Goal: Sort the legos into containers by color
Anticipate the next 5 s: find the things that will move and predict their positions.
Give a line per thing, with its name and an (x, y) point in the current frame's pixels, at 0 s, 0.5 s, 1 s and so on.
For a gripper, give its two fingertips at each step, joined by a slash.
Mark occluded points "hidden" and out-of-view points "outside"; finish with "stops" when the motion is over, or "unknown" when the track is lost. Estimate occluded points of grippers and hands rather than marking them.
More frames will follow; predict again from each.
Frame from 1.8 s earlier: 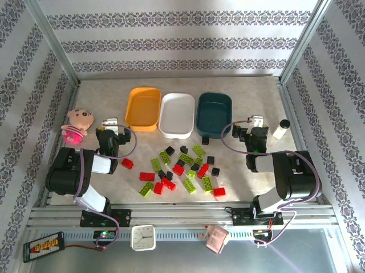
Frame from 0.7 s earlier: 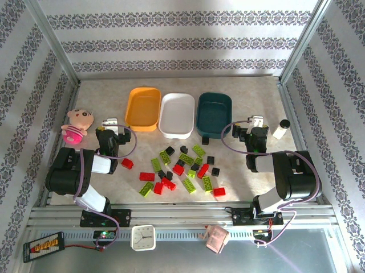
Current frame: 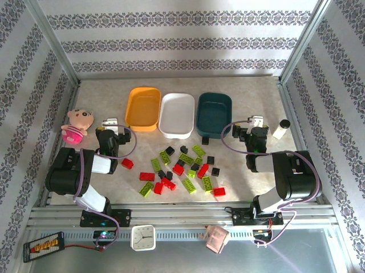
orange container: (143, 109) (143, 109) (143, 109) (143, 110) (143, 112) (144, 114) stops
robot's left gripper: (105, 127)/(124, 126) (96, 121)/(116, 117) (105, 110)/(121, 103) (131, 101)/(141, 98) (153, 111)/(160, 110) (161, 120)/(166, 119) (154, 118)/(162, 117) (123, 115)/(141, 112) (128, 127)/(143, 126) (131, 130)/(146, 129) (132, 134)/(147, 133)
robot's right gripper: (239, 124)/(258, 125) (250, 112)/(270, 118) (241, 112)/(258, 122) (224, 108)/(241, 114) (196, 114)/(212, 117) (189, 122)/(203, 123) (186, 124)/(201, 124) (198, 146)/(212, 144) (212, 168)/(224, 168) (210, 170)/(221, 171) (214, 169)/(221, 170)

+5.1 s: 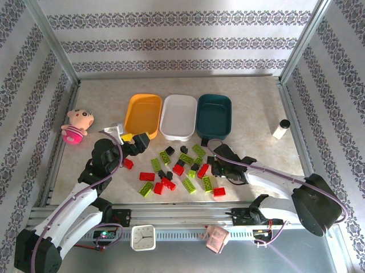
short red lego brick: (127, 164) (127, 164) (127, 164) (127, 164) hidden hidden hidden (145, 117) stops
robot's left gripper: (132, 135)/(147, 133) (130, 144)/(146, 141) (119, 155)/(135, 148) (118, 162)/(133, 155) (122, 162)/(135, 156) (126, 161)/(134, 158) (134, 124)/(142, 120) (139, 114)/(146, 111) (134, 111)/(148, 105) (135, 147)/(152, 143) (131, 151)/(147, 147)
robot's right gripper: (215, 168)/(220, 169) (213, 131)/(218, 132) (207, 114)/(216, 116) (204, 117)/(217, 117) (203, 130)/(217, 129) (204, 131)/(218, 131) (207, 136)/(221, 136) (209, 141)/(223, 141) (204, 148)/(217, 147) (201, 166)/(215, 164) (200, 167)/(211, 168)

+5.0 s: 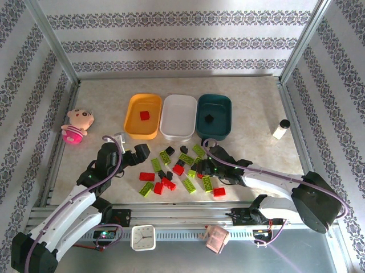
long red lego brick: (202, 171) (203, 171) (202, 164) (171, 146) (140, 129) (134, 126) (134, 126) (134, 126) (134, 126) hidden hidden
lime green lego brick: (146, 189) (146, 189) (146, 189) (146, 189) (146, 189) hidden hidden hidden (163, 137) hidden hidden
robot's left gripper: (131, 151)/(147, 147) (130, 153)/(147, 149) (128, 154)/(145, 149) (119, 157)/(136, 151) (124, 162)/(140, 158) (139, 185)/(153, 187) (137, 189)/(150, 192) (145, 187)/(150, 188) (160, 143)/(165, 144) (180, 115)/(185, 115) (180, 115)/(192, 115)
robot's right gripper: (200, 167)/(211, 168) (200, 166)/(208, 168) (198, 159)/(202, 159) (156, 122)/(159, 122) (141, 119)/(150, 118) (159, 127)/(169, 126) (167, 130)/(177, 130) (174, 130)/(184, 130) (196, 136)/(206, 137) (207, 142)/(218, 143) (209, 145)/(220, 147)

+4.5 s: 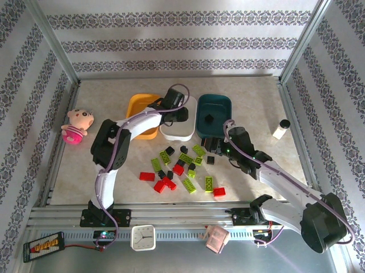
robot's left gripper: (180, 115)/(185, 115) (179, 115)/(192, 115) (171, 111)/(189, 112) (149, 147)/(167, 149) (138, 154)/(155, 155) (135, 157)/(152, 157) (131, 161)/(149, 161) (134, 173)/(153, 174) (138, 173)/(157, 176) (144, 173)/(156, 176) (142, 151)/(154, 151)
robot's right gripper: (207, 142)/(218, 143) (209, 145)/(220, 147) (206, 156)/(218, 157) (206, 159)/(216, 159) (208, 154)/(213, 154) (211, 118)/(215, 118) (208, 120)/(221, 121) (206, 128)/(219, 129) (207, 127)/(220, 128) (209, 126)/(222, 127) (210, 127)/(223, 128)

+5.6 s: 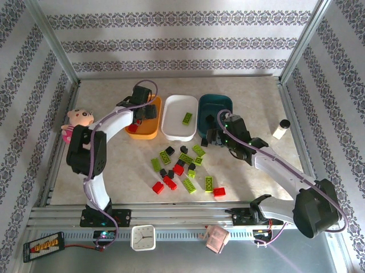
lime green lego brick: (189, 185) (189, 185) (189, 185) hidden hidden (180, 122) hidden hidden hidden hidden (176, 125)
robot's left gripper: (141, 113)/(152, 112) (140, 110)/(158, 108) (132, 135)/(150, 132) (125, 148)/(142, 145) (124, 151)/(142, 146) (125, 152)/(142, 148) (127, 156)/(144, 152) (142, 168)/(159, 169) (154, 182)/(167, 189) (156, 184)/(164, 188) (153, 165)/(159, 167)
robot's right gripper: (210, 135)/(223, 136) (199, 153)/(212, 151) (187, 189)/(198, 182) (185, 190)/(193, 183) (185, 184)/(189, 181) (179, 126)/(183, 125) (173, 121)/(179, 120) (172, 123)/(185, 121) (180, 126)/(194, 125) (185, 123)/(199, 122) (195, 130)/(209, 130)

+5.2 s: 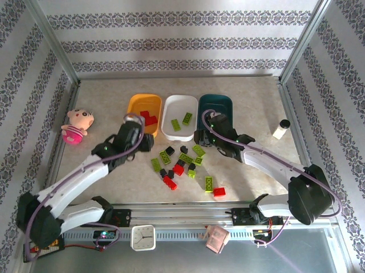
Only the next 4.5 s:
short red lego brick: hidden hidden (156, 114) (156, 114) (156, 114) (156, 114) hidden hidden hidden (155, 106)
long red lego brick: (170, 183) (170, 183) (170, 183) (170, 183) (169, 183) (164, 172) (146, 123) (141, 128) (141, 131) (140, 133)
robot's left gripper: (145, 139)/(151, 139) (146, 113)/(151, 112) (143, 110)/(156, 108) (129, 132)/(146, 128) (123, 154)/(139, 149) (122, 156)/(138, 151) (121, 157)/(137, 152) (122, 159)/(137, 153) (140, 163)/(156, 161) (162, 146)/(176, 152)
robot's right gripper: (197, 135)/(211, 135) (200, 143)/(214, 143) (191, 163)/(204, 158) (172, 186)/(182, 176) (170, 190)/(177, 182) (168, 189)/(170, 186) (146, 130)/(149, 128) (137, 126)/(148, 122) (158, 131)/(170, 126) (186, 138)/(198, 135)

